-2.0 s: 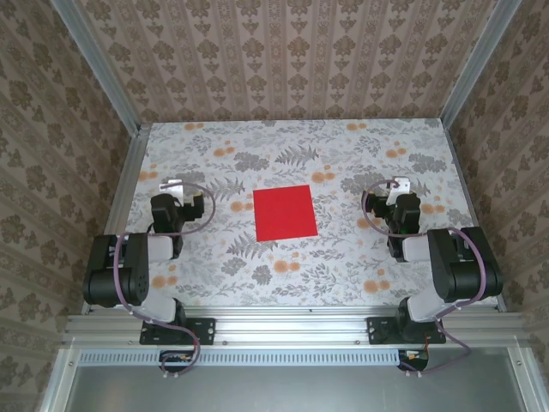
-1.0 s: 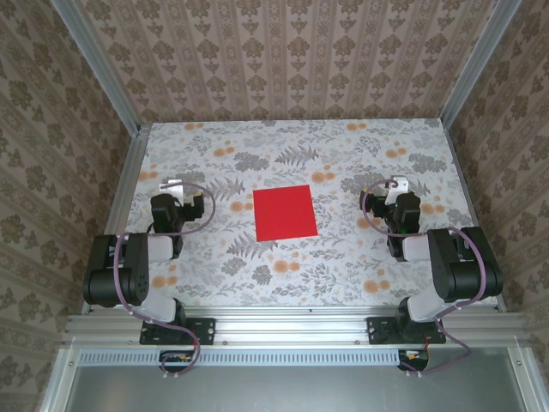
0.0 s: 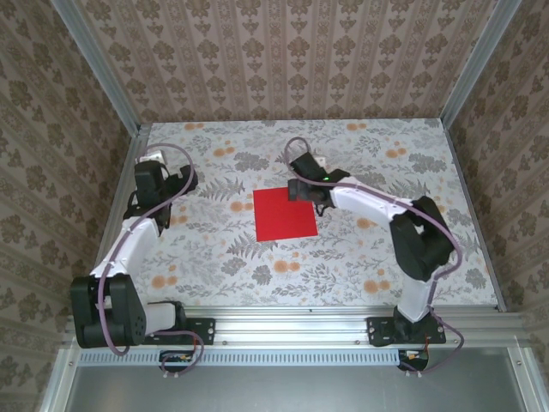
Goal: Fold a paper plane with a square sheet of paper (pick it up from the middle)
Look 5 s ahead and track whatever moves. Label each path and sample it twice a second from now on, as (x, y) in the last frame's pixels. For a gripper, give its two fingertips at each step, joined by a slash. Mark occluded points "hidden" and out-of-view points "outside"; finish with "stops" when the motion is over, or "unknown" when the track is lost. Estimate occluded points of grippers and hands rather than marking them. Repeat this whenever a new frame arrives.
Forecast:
robot's left gripper: (158, 180)/(187, 171) (165, 185)/(193, 176) (170, 185)/(198, 176) (173, 184)/(201, 177) (176, 189)/(203, 181) (180, 191)/(207, 183) (181, 193)/(208, 184) (181, 193)/(208, 185) (189, 196)/(214, 187) (225, 210)/(243, 202) (251, 217)/(262, 213)
robot's right gripper: (297, 190)/(327, 190) (276, 209)/(304, 205) (272, 216)/(300, 212) (274, 217)/(297, 214) (280, 215)/(296, 214) (281, 216)/(299, 214) (274, 213)/(300, 211) (275, 214)/(297, 213) (278, 215)/(286, 215) (279, 212)/(284, 214) (288, 217)/(293, 219)

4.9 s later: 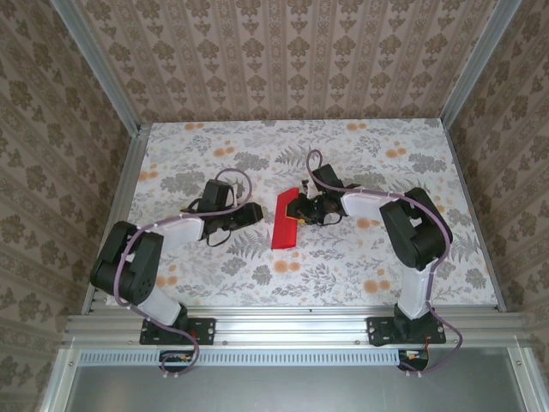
robot's left gripper: (248, 218)/(260, 214) (269, 216)/(275, 214) (278, 221)/(280, 220) (278, 224)/(280, 224) (279, 224)/(281, 224) (277, 218)/(282, 216) (261, 212)/(268, 209) (260, 212)/(267, 209) (264, 213)/(270, 211) (277, 218)/(281, 216) (282, 220)/(284, 219)
robot's right gripper: (287, 215)/(292, 218) (291, 220)/(296, 222) (291, 219)/(296, 222) (293, 218)/(304, 223) (291, 220)/(303, 223) (294, 223)/(303, 225) stops

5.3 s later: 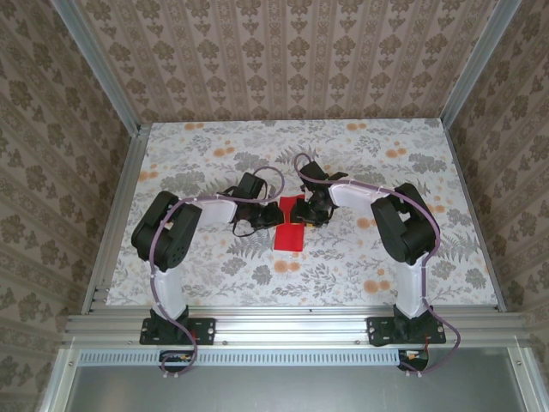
robot's right gripper: (294, 224)/(304, 226) (295, 221)/(307, 223) (294, 213)/(298, 215) (296, 224)/(299, 225) (297, 222)/(300, 223) (298, 232)/(301, 233) (296, 239)/(298, 240) (296, 249)/(299, 249) (301, 218)/(303, 219) (303, 213)/(305, 214) (299, 198)/(301, 200)

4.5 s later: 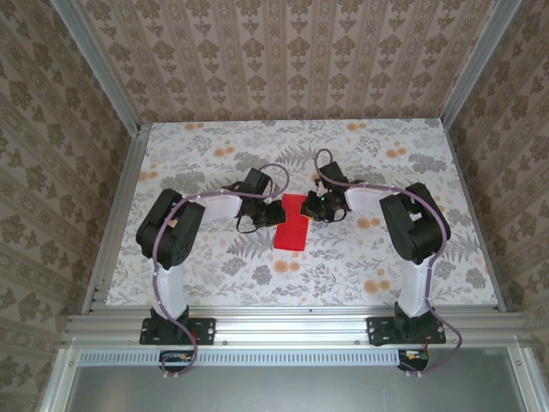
red square paper: (293, 222) (293, 223) (293, 223) (293, 223) (293, 223) (293, 223) (284, 227) (283, 230) stops
robot's left gripper: (282, 222)/(283, 222) (282, 222)/(283, 222) (282, 222)/(283, 222) (282, 222)/(283, 222) (282, 222)/(283, 222) (282, 222)/(283, 222) (275, 216)/(279, 215) (287, 206)/(289, 205) (291, 204)/(293, 203) stops
robot's right gripper: (303, 213)/(305, 214) (299, 198)/(301, 200) (303, 200)/(305, 201) (306, 198)/(308, 199) (303, 199)/(305, 200) (301, 221)/(303, 222) (293, 223)/(293, 224) (290, 227)/(291, 227) (290, 227)/(291, 227) (291, 228)/(292, 228) (295, 244)/(295, 244)

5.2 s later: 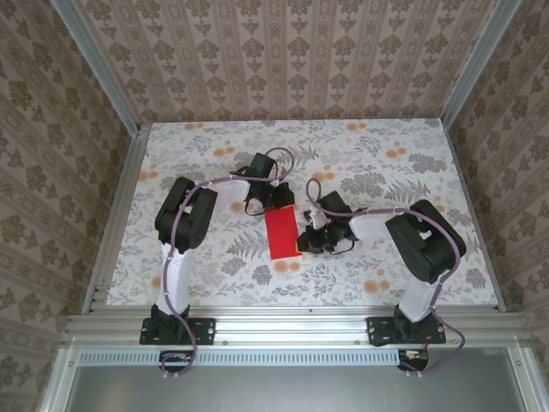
red square paper: (282, 232) (282, 232) (282, 232) (282, 232) (281, 232) (280, 233) (280, 234) (280, 235) (281, 237) (282, 242) (282, 243)
robot's left gripper: (291, 204)/(292, 204) (292, 204)/(292, 204) (292, 204)/(292, 204) (292, 204)/(292, 204) (292, 204)/(293, 203) (291, 207)/(293, 207) (295, 220)/(296, 219) (293, 217)/(294, 217) (291, 207)/(293, 207) (275, 187)/(280, 185) (223, 186)/(240, 181)
robot's right gripper: (297, 251)/(297, 251) (294, 228)/(295, 229) (290, 222)/(291, 222) (297, 240)/(298, 240) (294, 232)/(295, 233) (292, 236)/(293, 236) (292, 236)/(293, 237) (293, 238)/(293, 238) (294, 240)/(295, 240) (294, 244)/(296, 244) (278, 220)/(291, 218)

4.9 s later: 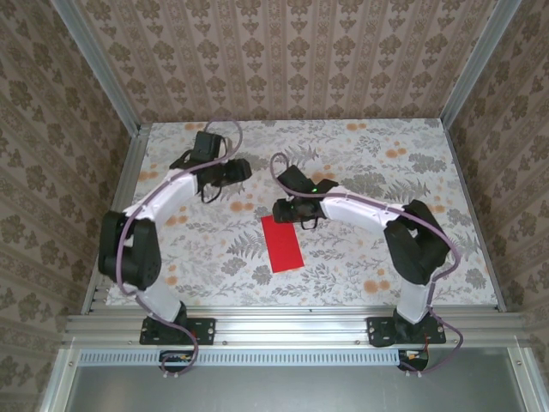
red square paper: (282, 243) (282, 243) (287, 231) (290, 224) (290, 223) (290, 224) (291, 223) (289, 222) stops
robot's left gripper: (233, 176)/(247, 172) (205, 217)/(229, 205) (220, 221)/(241, 210) (253, 236)/(268, 227) (260, 242)/(274, 234) (261, 244)/(274, 237) (267, 245)/(281, 238) (267, 248)/(284, 241) (267, 244)/(284, 239) (264, 236)/(282, 230) (267, 239)/(283, 234)
robot's right gripper: (279, 216)/(291, 215) (275, 227)/(288, 223) (282, 215)/(296, 215) (292, 206)/(305, 209) (290, 206)/(303, 209) (290, 217)/(302, 219) (292, 215)/(303, 219) (292, 213)/(302, 218) stops

